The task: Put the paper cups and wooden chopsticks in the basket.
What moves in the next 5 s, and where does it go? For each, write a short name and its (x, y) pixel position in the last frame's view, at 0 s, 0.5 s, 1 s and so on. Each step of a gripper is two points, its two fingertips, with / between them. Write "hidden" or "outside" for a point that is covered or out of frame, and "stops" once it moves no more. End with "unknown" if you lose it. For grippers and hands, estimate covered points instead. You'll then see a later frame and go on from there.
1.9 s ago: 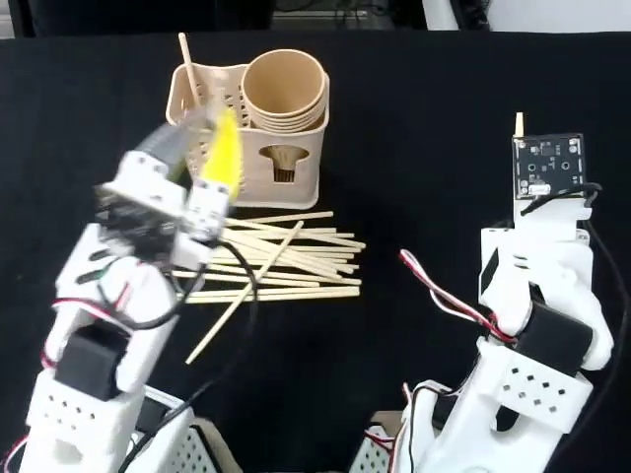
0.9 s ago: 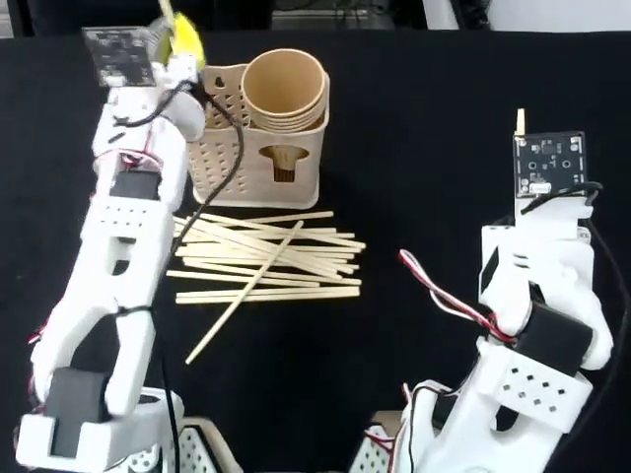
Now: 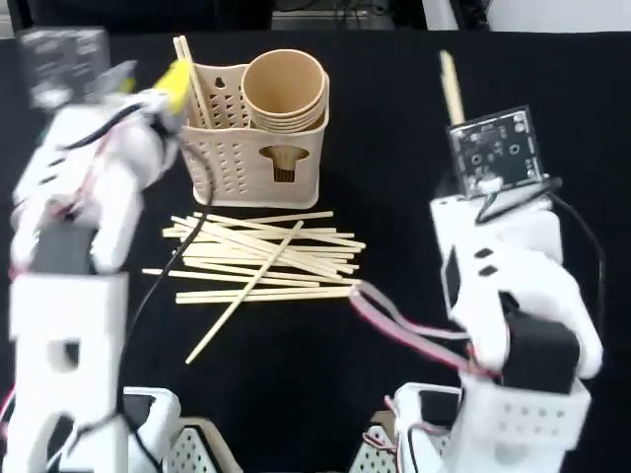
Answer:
wooden chopstick: (463, 143) (344, 41) (305, 35) (265, 29) (234, 24) hidden hidden hidden (240, 132) stops
left gripper: (134, 62)/(186, 59) (45, 207)/(95, 183) (53, 219)/(101, 196) (61, 232)/(107, 209) (67, 241)/(112, 219) (68, 241)/(112, 219) (69, 240)/(112, 219) (84, 239)/(127, 221) (123, 254)/(165, 243) (156, 279)/(196, 276) (171, 283)/(208, 286)
right gripper: (456, 158)/(473, 155) (335, 71)/(359, 65) (295, 51)/(316, 47) (255, 31)/(274, 29) (222, 17)/(239, 16) (221, 27)/(237, 21) (219, 36)/(236, 27) (189, 97)/(204, 81) (310, 158)/(331, 145) (419, 218)/(446, 211) (418, 266)/(446, 258)

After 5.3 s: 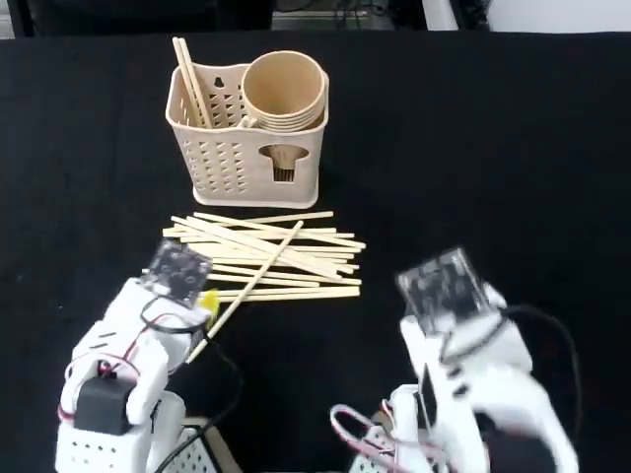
wooden chopstick: (231, 278) (231, 278) (231, 273) (235, 263) (241, 251) (232, 239) (219, 213) (161, 144) (156, 90) (171, 59) (193, 93)
wooden chopstick: (245, 293) (245, 293) (239, 286) (234, 285) (230, 287) (216, 286) (191, 291) (167, 291) stops
wooden chopstick: (267, 292) (267, 292) (268, 280) (268, 275) stops
wooden chopstick: (267, 298) (267, 298) (262, 286) (259, 281) stops
left gripper: (180, 285)/(215, 292) (248, 278)/(271, 312) (263, 263)/(279, 295) (260, 252)/(271, 275) (255, 243)/(261, 256) (239, 228)/(248, 235) (222, 192)/(233, 194) (146, 122)/(161, 123) (132, 59)/(144, 57) (144, 20)/(158, 16) (172, 57)/(202, 55)
right gripper: (418, 296)/(446, 287) (452, 239)/(478, 235) (461, 235)/(487, 232) (461, 236)/(487, 233) (461, 237)/(486, 234) (460, 237)/(486, 235) (459, 239)/(484, 236) stops

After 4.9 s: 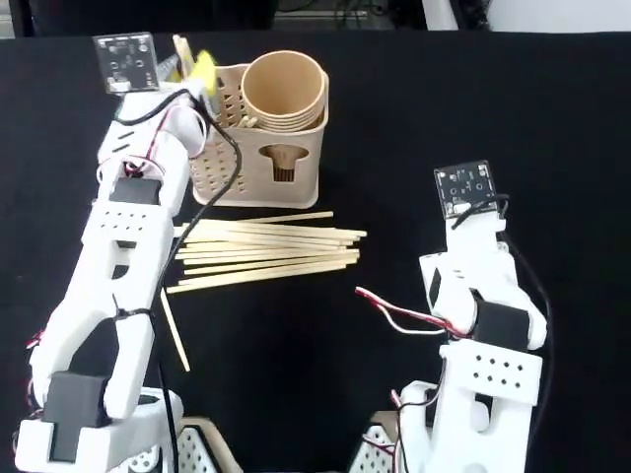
wooden chopstick: (268, 272) (268, 272) (268, 272) (268, 272) (268, 272) (268, 271) (268, 270) (268, 270) (268, 270) (268, 257) (269, 237)
left gripper: (177, 54)/(204, 51) (150, 67)/(196, 69) (234, 263)/(246, 300) (240, 270)/(249, 297) (247, 277)/(251, 294) (253, 270)/(259, 286) (258, 253)/(272, 275) (265, 253)/(270, 290) (266, 246)/(270, 278) (268, 244)/(272, 262) (266, 233)/(269, 243)

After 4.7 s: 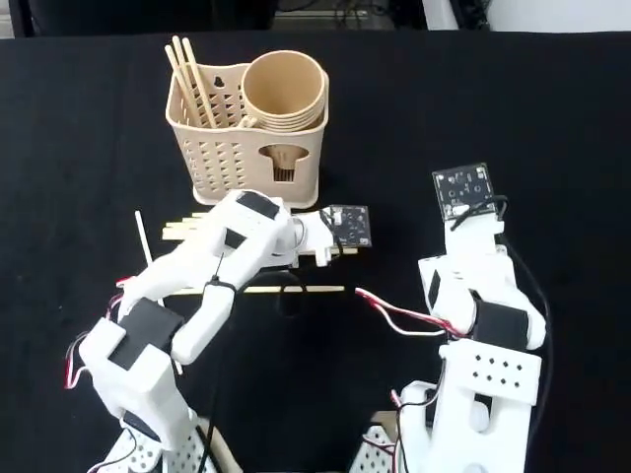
wooden chopstick: (268, 250) (270, 229) (183, 148) (96, 68) (168, 53) (191, 98) (196, 109) stops
left gripper: (269, 244)/(272, 255) (264, 225)/(267, 235) (180, 148)/(192, 148) (96, 72)/(116, 62) (150, 35)/(163, 33) (175, 52)/(220, 44) (211, 175)/(240, 203) (257, 259)/(265, 297) (273, 275)/(277, 308) (282, 278)/(285, 306) (291, 281)/(293, 304)

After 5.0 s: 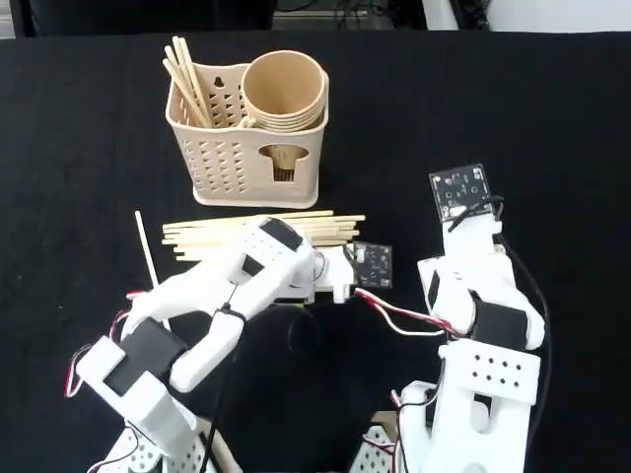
wooden chopstick: (159, 293) (159, 293) (159, 293) (159, 293) (159, 293) (159, 293) (159, 293) (159, 293) (159, 293) (157, 291) (137, 265)
wooden chopstick: hidden hidden (256, 216) (196, 125) (136, 33) (193, 65) (200, 89) stops
left gripper: (291, 281)/(293, 304) (279, 252)/(283, 268) (254, 209)/(260, 218) (174, 104)/(186, 109) (94, 0)/(111, 0) (178, 53)/(219, 47) (185, 169)/(223, 179) (103, 227)/(137, 232) (115, 227)/(148, 226) (131, 216)/(144, 212) (117, 188)/(129, 185)

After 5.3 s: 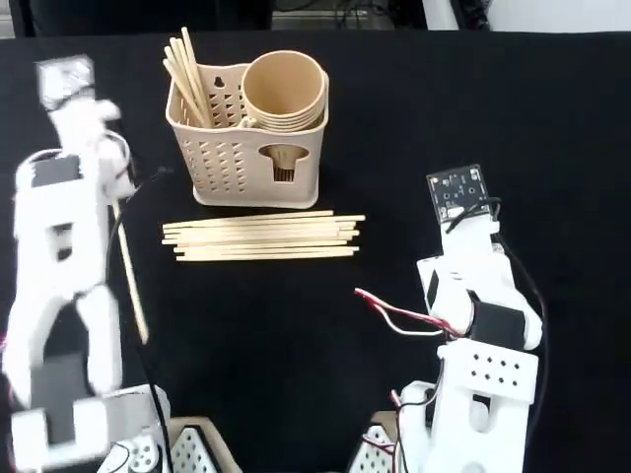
wooden chopstick: (125, 250) (54, 99) (146, 52) (163, 56) (169, 47) (191, 68) (208, 89) (207, 97) stops
left gripper: (108, 171)/(119, 169) (0, 34)/(0, 33) (87, 0)/(102, 0) (100, 0)/(118, 0) (106, 0)/(125, 0) (153, 7)/(178, 6) (206, 61)/(241, 70) (239, 173)/(259, 205) (267, 241)/(271, 275) (275, 237)/(278, 264) (277, 238)/(280, 263)

